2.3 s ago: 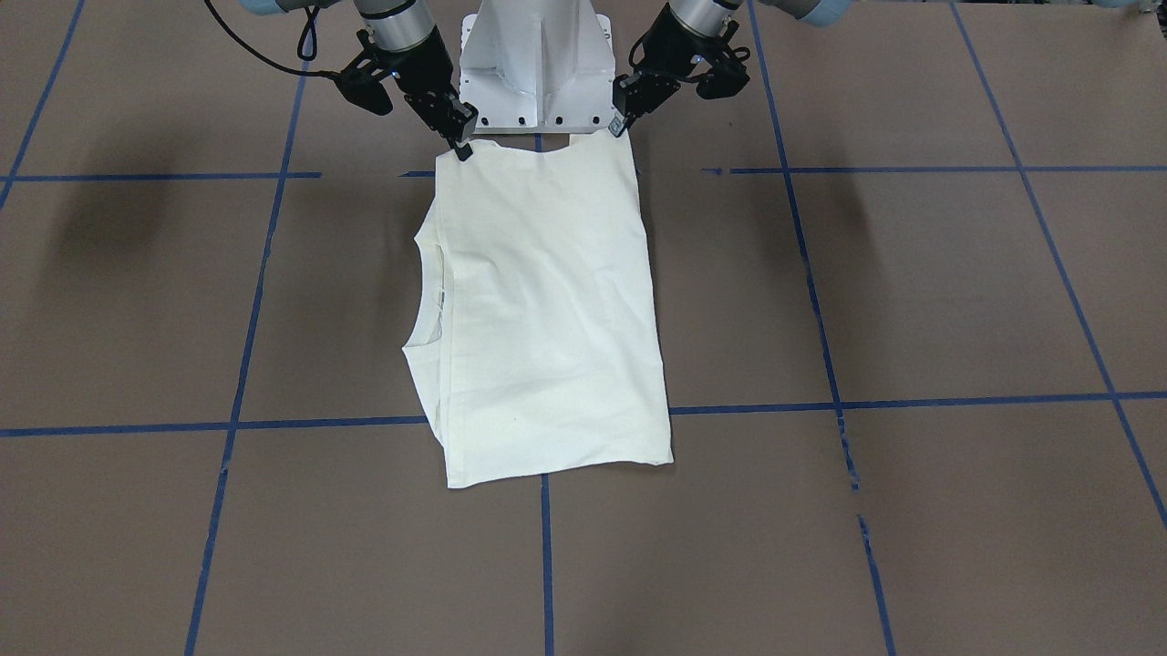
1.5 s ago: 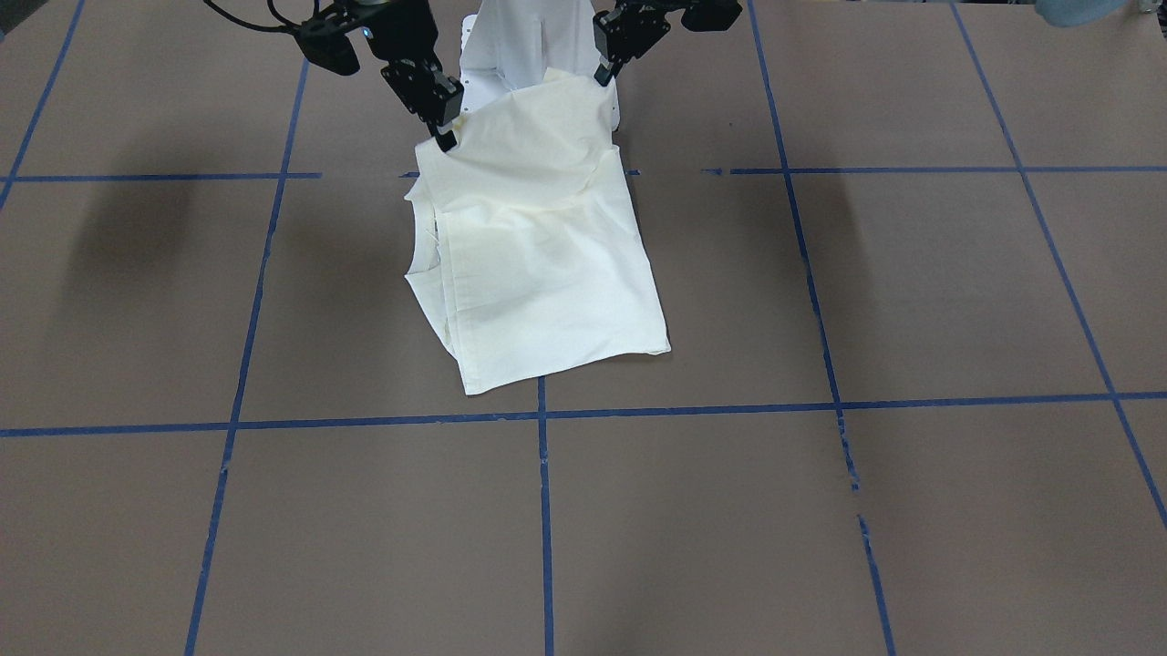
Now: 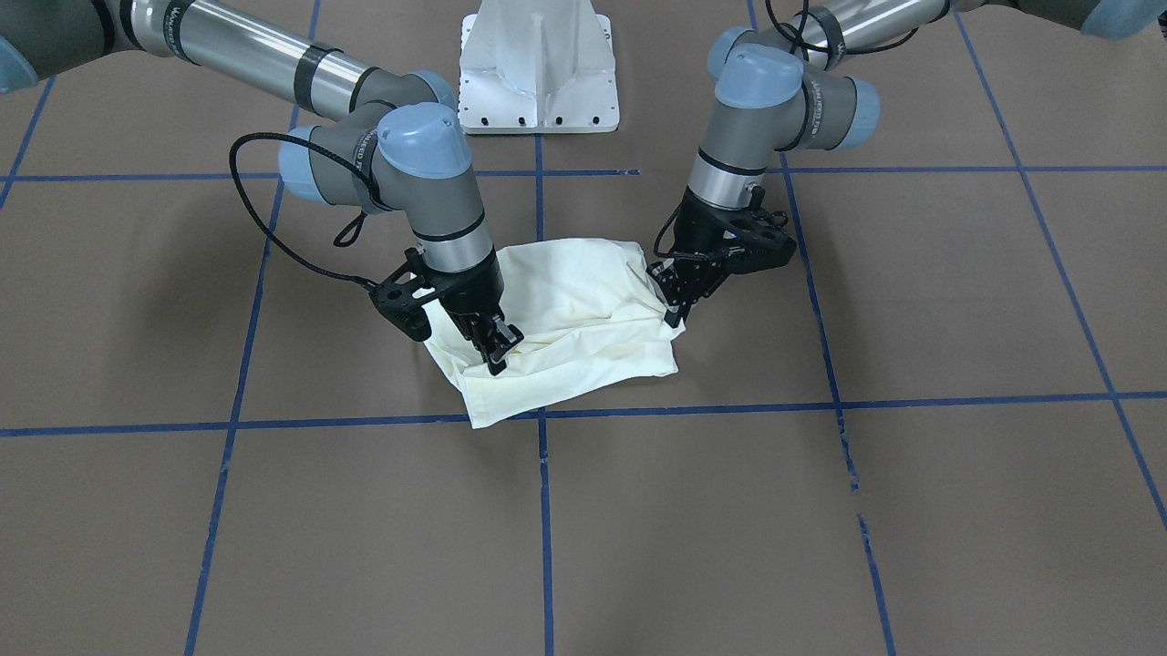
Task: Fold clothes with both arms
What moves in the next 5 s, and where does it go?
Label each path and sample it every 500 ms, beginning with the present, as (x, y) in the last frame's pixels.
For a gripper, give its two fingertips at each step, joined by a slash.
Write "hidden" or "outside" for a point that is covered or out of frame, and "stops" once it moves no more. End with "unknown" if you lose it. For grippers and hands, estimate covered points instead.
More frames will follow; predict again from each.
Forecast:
white shirt: (552, 326) (552, 327) (550, 328) (543, 325) (535, 322) (526, 319) (516, 323) stops
robot's left gripper: (673, 324)/(671, 325) (688, 309)/(668, 311) (647, 282)/(647, 282) (610, 254)/(610, 254) (582, 217)/(582, 217) (574, 201)/(574, 201) (596, 172)/(596, 172) (595, 196)/(595, 196) (569, 248)/(568, 248) (575, 261)/(575, 261) (632, 265)/(632, 265)
robot's right gripper: (498, 372)/(496, 370) (492, 379)/(490, 378) (491, 380)/(489, 379) (490, 379)/(488, 378) (485, 380)/(483, 379) (482, 381)/(480, 380) (466, 398)/(459, 392) (416, 431)/(371, 399) (423, 430)/(371, 402) (423, 430)/(372, 403) (402, 438)/(350, 411)

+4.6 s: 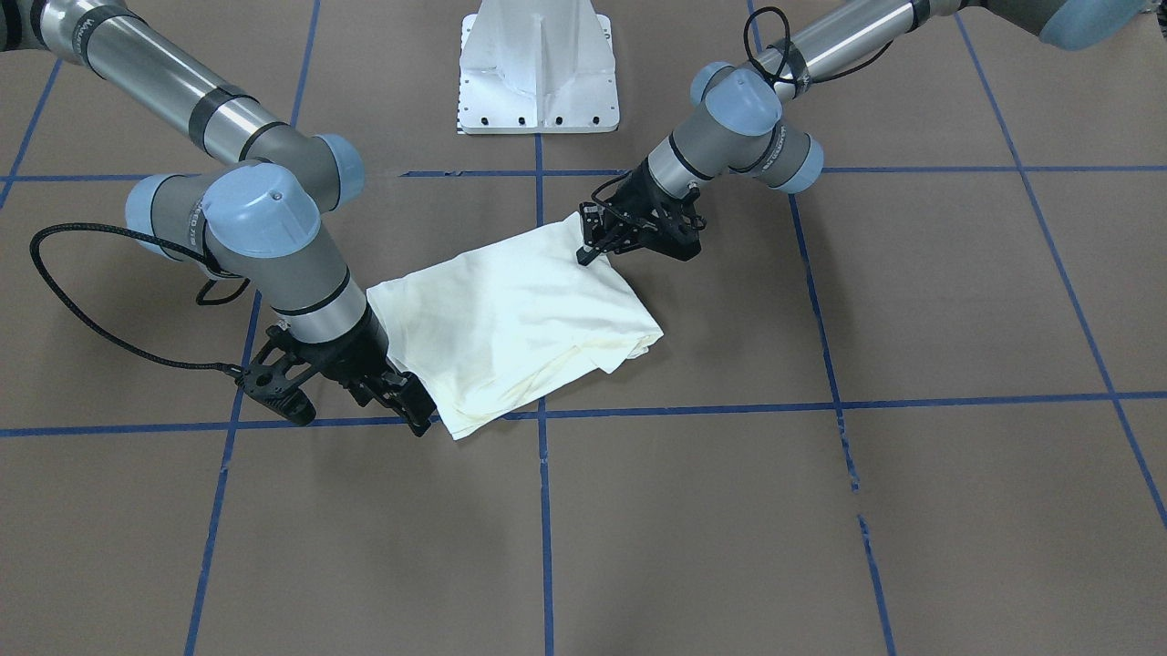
robot's left gripper: (580, 261)/(580, 261) (649, 269)/(649, 269) (826, 294)/(826, 294) (1103, 284)/(1103, 284) outside outside outside outside outside outside outside
robot's right gripper: (422, 431)/(370, 403) (389, 442)/(336, 415) (169, 449)/(114, 425) outside outside outside outside outside outside outside outside

